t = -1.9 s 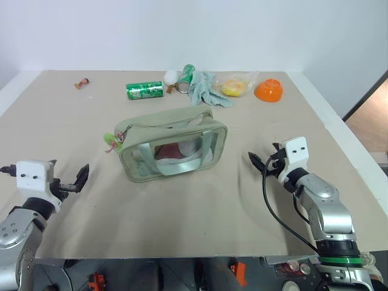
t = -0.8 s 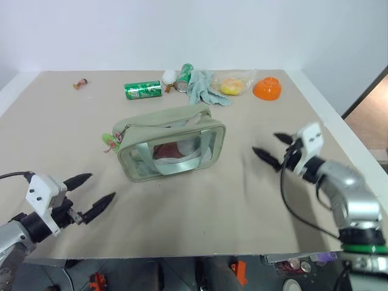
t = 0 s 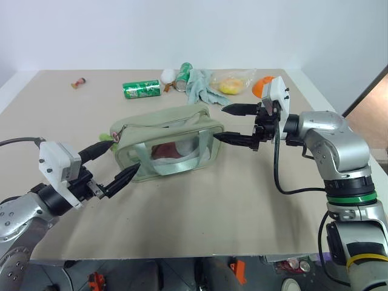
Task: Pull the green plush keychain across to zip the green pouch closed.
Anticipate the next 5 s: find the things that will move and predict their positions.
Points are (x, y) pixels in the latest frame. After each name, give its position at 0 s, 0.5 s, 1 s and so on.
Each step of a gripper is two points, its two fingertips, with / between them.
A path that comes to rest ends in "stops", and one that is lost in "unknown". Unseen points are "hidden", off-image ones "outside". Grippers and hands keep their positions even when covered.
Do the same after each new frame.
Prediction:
green zip pouch: (170, 144) (168, 140) (169, 140) (188, 149) (194, 151) stops
green plush keychain: (111, 142) (111, 127) (112, 128) (130, 133) (136, 137) (135, 138) (135, 137) (136, 136) (136, 134) (149, 128) (170, 121)
left gripper: (115, 141)/(140, 163) (115, 137)/(142, 158) (114, 133)/(141, 153) (114, 129)/(140, 151) (111, 129)/(136, 147) (99, 129)/(124, 141) (101, 129)/(122, 139) (115, 129)/(127, 136) (128, 130)/(132, 134) (145, 121)/(147, 125) (171, 112)/(173, 116)
right gripper: (221, 109)/(213, 135) (214, 121)/(209, 130) (213, 126)/(209, 132) (235, 140)/(231, 146) (242, 140)/(239, 146) (241, 137)/(238, 142) (241, 135)/(237, 140) stops

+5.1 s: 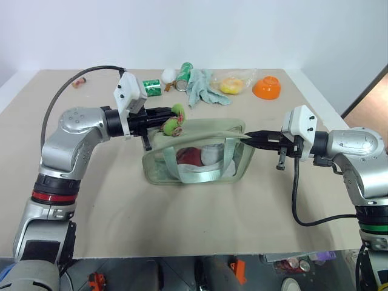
green zip pouch: (197, 151) (197, 151) (196, 151) (196, 150) (196, 150) (196, 150) (196, 150) (199, 150) (200, 150) (203, 150) (206, 150)
green plush keychain: (174, 120) (176, 122) (177, 124) (178, 125) (178, 125) (180, 120) (180, 120) (182, 120) (184, 122) (191, 115) (198, 108)
left gripper: (176, 110)/(178, 115) (156, 109)/(163, 120) (136, 108)/(149, 125) (123, 115)/(139, 136) (145, 135)/(161, 157) (153, 138)/(157, 142) (153, 138)/(157, 142) (156, 139)/(159, 142) (158, 139)/(161, 143) (160, 139)/(163, 143) (162, 139)/(165, 144)
right gripper: (244, 135)/(240, 140) (243, 134)/(240, 139) (243, 132)/(239, 138) (242, 132)/(239, 138) (242, 132)/(238, 138) (243, 132)/(239, 138) (257, 105)/(247, 132) (195, 90)/(187, 127) (188, 104)/(181, 135) (195, 103)/(190, 124) (203, 102)/(198, 114)

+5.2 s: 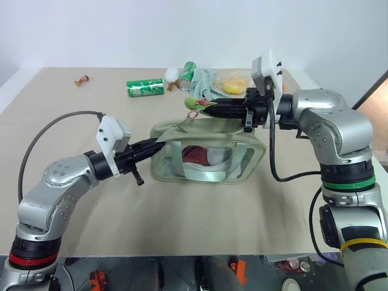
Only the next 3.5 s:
green plush keychain: (201, 105) (196, 83) (237, 84) (275, 104) (282, 130) (276, 140) hidden (263, 159)
right gripper: (206, 102)/(201, 110) (205, 80)/(200, 90) (245, 82)/(239, 90) (281, 104)/(276, 110) (285, 132)/(282, 136) (280, 142)/(276, 145) (268, 150)/(265, 154) (261, 154)/(258, 159)

